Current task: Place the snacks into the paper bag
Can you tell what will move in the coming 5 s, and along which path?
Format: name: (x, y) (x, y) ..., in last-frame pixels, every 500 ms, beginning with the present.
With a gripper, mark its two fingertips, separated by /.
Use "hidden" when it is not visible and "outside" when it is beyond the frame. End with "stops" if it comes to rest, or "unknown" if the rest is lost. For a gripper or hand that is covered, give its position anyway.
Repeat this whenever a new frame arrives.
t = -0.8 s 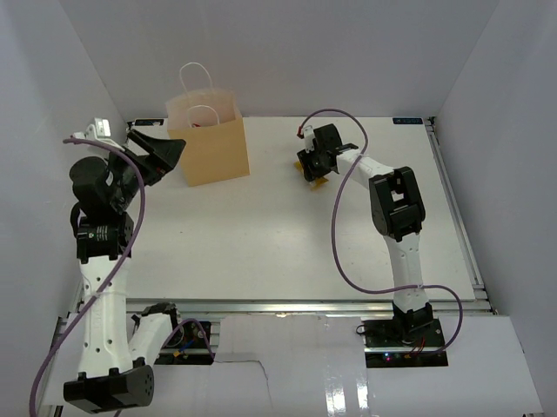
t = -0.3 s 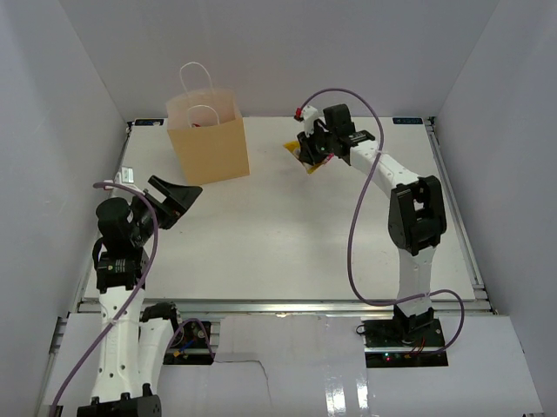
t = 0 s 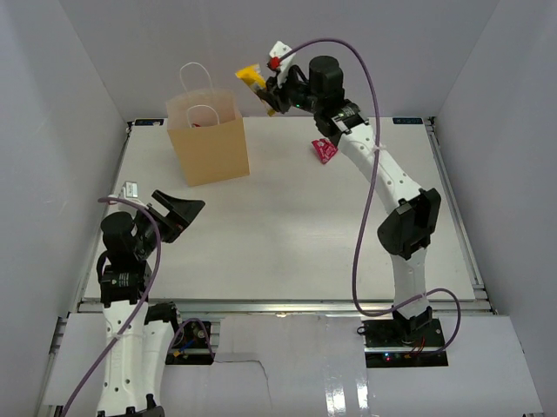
yellow snack packet: (258, 89) (224, 94) hidden hidden hidden hidden hidden hidden hidden hidden hidden
red snack packet: (326, 150) (326, 150) (326, 150) (326, 150) (326, 150) (326, 150) (320, 168) (306, 211) (291, 218) (286, 214) (253, 140)
robot's left gripper: (188, 215)/(202, 201) (188, 222)/(202, 209) (192, 226)/(205, 212) (195, 227)/(208, 213) (198, 228)/(210, 213) (201, 229)/(212, 214) (222, 235)/(229, 213) (272, 224)/(281, 202) (291, 230)/(299, 213) (291, 217)/(292, 214) (252, 139)/(254, 137)
robot's right gripper: (257, 94)/(261, 89) (212, 95)/(216, 90) (209, 97)/(226, 79) (280, 109)/(300, 92) (310, 160)/(329, 146) (323, 153)/(328, 150) (328, 162)/(328, 162) (313, 219)/(313, 218) (294, 227)/(294, 226) (294, 235)/(295, 215) (322, 212)/(330, 188)

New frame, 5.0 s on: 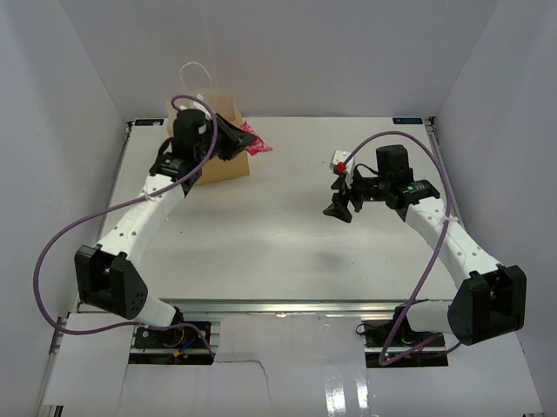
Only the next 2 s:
red snack packet: (254, 141) (200, 96) (197, 114) (201, 129) (201, 129)
robot's left gripper: (252, 139)/(254, 137) (198, 95)/(199, 92) (191, 107)/(196, 86) (154, 90)/(174, 72) (169, 190)/(194, 186)
robot's right gripper: (322, 212)/(330, 188) (325, 220)/(333, 198) (328, 218)/(338, 197) (341, 206)/(360, 188) (370, 184)/(398, 173)

